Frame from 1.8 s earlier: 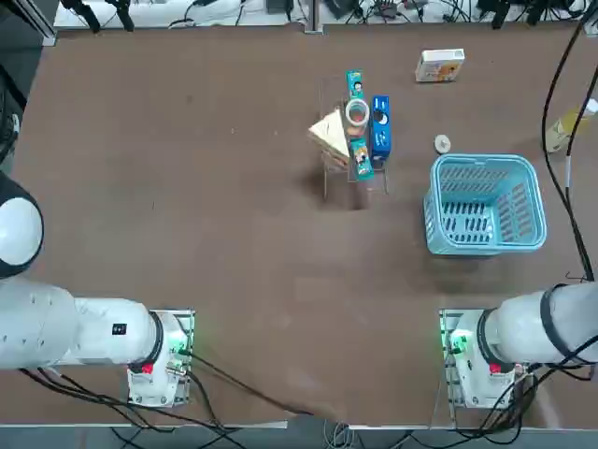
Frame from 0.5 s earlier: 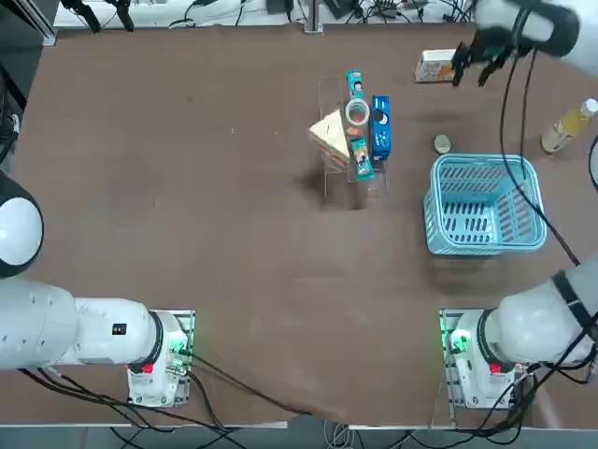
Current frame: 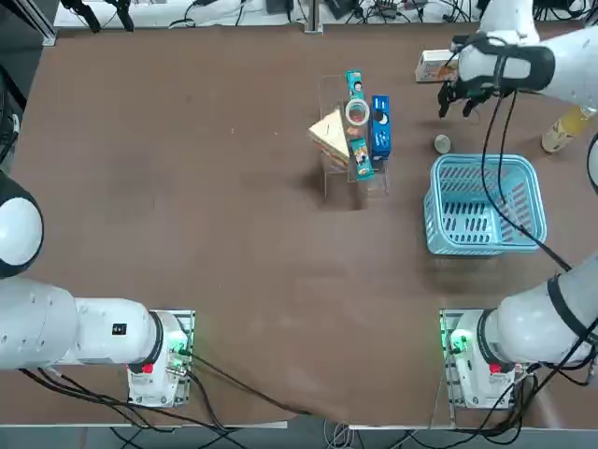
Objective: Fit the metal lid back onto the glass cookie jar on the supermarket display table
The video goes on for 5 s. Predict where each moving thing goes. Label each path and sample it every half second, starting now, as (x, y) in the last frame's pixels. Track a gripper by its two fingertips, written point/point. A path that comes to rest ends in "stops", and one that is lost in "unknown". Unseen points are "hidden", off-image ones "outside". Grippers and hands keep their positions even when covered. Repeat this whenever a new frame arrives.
round metal lid: (442, 144) (442, 144) (442, 144) (442, 144) (442, 144) (442, 144) (442, 144) (442, 144) (442, 144) (443, 143) (445, 126)
right gripper: (442, 116)/(465, 115) (435, 131)/(457, 130) (436, 140)/(458, 139) (437, 145)/(458, 143) (437, 146)/(456, 144) (438, 146)/(455, 144) (438, 146)/(454, 144) (438, 146)/(452, 144) (438, 146)/(451, 144) (439, 145)/(450, 143) (441, 129)/(452, 126)

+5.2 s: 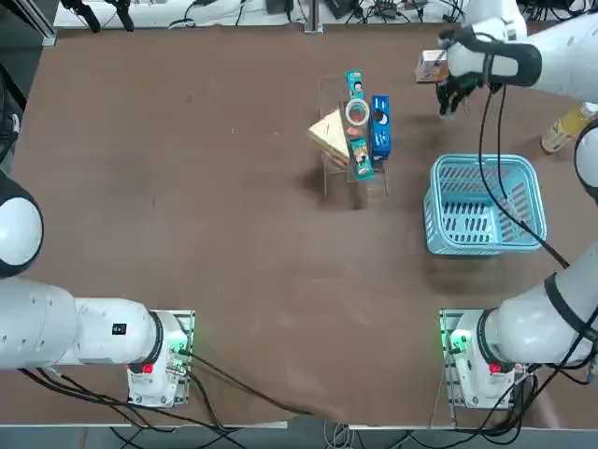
round metal lid: (447, 111) (421, 89) (381, 90) (363, 100) (356, 109) (356, 113) stops
right gripper: (443, 114)/(453, 111) (417, 91)/(427, 87) (377, 93)/(387, 89) (360, 101)/(370, 98) (353, 110)/(363, 107) (353, 115)/(363, 111) stops

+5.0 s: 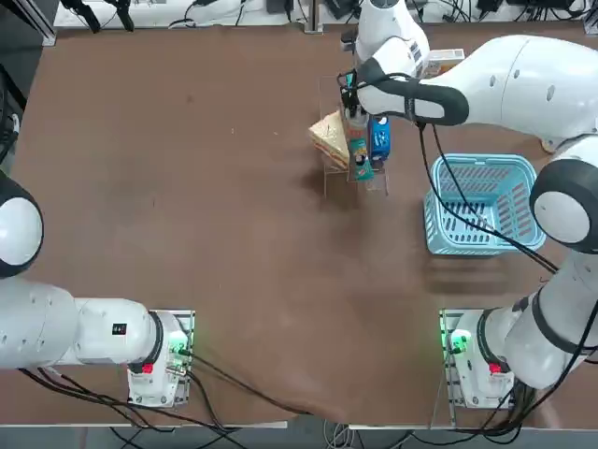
right gripper: (352, 117)/(363, 113) (352, 118)/(364, 113) (351, 118)/(364, 113) (351, 118)/(365, 113) (350, 119)/(368, 114) (352, 112)/(370, 107) (357, 94)/(379, 89) (386, 63)/(415, 57) (427, 37)/(460, 33) (461, 20)/(495, 20) (472, 16)/(503, 18)

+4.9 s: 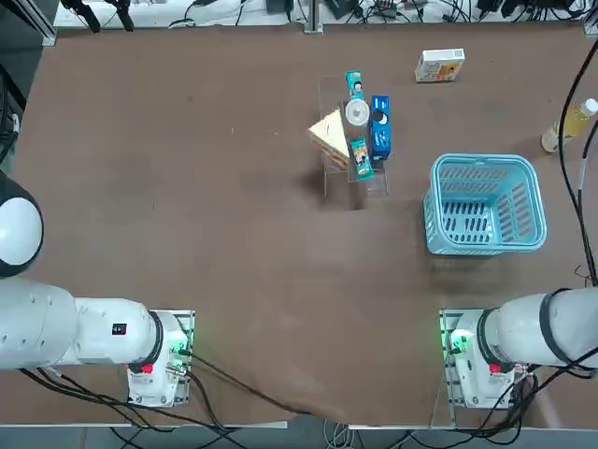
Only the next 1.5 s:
right gripper: (475, 15)/(505, 16) (465, 19)/(495, 22) stops

